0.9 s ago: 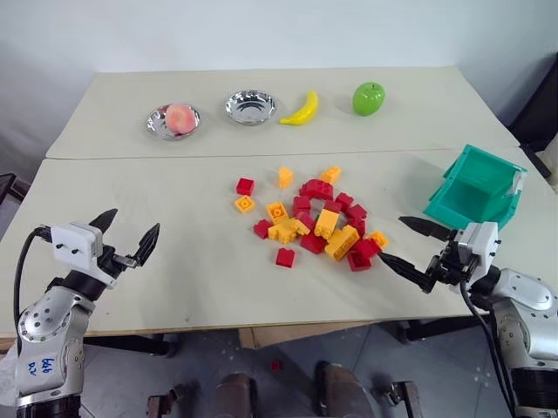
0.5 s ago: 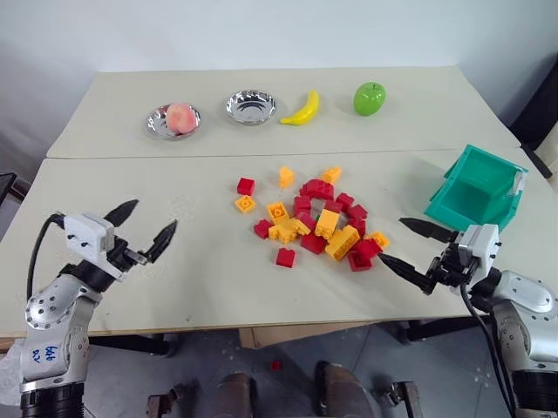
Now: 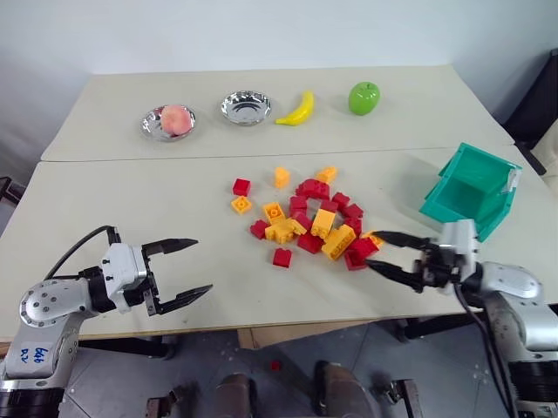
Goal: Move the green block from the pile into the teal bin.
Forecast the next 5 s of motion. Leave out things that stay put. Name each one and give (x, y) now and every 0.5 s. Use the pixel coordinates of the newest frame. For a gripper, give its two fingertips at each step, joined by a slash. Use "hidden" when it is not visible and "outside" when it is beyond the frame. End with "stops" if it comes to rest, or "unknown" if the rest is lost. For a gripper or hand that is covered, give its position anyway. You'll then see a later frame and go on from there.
green block: hidden hidden hidden hidden (323, 228) (322, 228) (320, 228) (321, 226) (321, 226) (340, 215) (360, 204)
long yellow block: (342, 242) hidden hidden hidden (367, 214) hidden hidden hidden hidden hidden (371, 217)
yellow block: (326, 224) (326, 224) (329, 223) (333, 223) (337, 222) (338, 222) (338, 222) (339, 220) (340, 219) (344, 218) (347, 218)
stepped yellow block: (283, 231) (283, 231) (278, 233) (269, 237) (260, 240) stops
small yellow block: (299, 227) (299, 227) (297, 229) (294, 231) (290, 234) stops
small red block: (344, 202) (344, 202) (344, 200) (345, 196) (346, 192) stops
small red block: (356, 213) (356, 213) (358, 207) (360, 203) (362, 199) hidden hidden hidden hidden hidden hidden
small red block: (356, 226) (356, 226) hidden hidden (381, 211) hidden hidden hidden hidden hidden (381, 211)
left gripper: (199, 241)/(213, 285) (199, 244)/(216, 286) (200, 243)/(218, 284) (202, 242)/(220, 283) (204, 241)/(222, 281) (205, 239)/(224, 279) (208, 236)/(226, 276) (211, 234)/(229, 274) (210, 234)/(228, 274) (217, 231)/(236, 271) (224, 228)/(243, 268)
right gripper: (371, 233)/(364, 261) (303, 254)/(302, 261) (312, 238)/(312, 241) (336, 233)/(336, 236) (360, 228)/(360, 231) (370, 229)/(366, 239) (343, 226)/(332, 248) (327, 216)/(313, 242) (328, 208)/(315, 227) (348, 203)/(336, 220) (368, 197)/(357, 212)

